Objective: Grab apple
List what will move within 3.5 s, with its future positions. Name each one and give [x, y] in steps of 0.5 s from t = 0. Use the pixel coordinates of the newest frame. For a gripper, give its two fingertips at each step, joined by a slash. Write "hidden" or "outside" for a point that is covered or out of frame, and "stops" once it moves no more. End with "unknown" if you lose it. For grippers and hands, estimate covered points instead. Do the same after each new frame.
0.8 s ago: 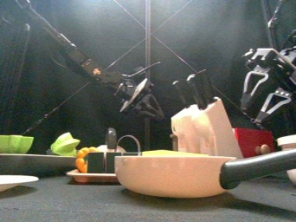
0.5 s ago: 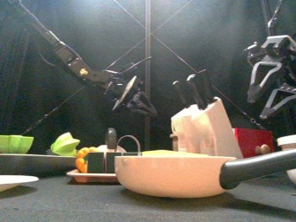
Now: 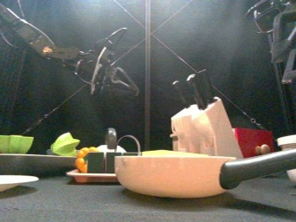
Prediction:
left gripper: [138, 94]/[136, 95] [123, 82]/[122, 85] [122, 83]/[121, 85] stops

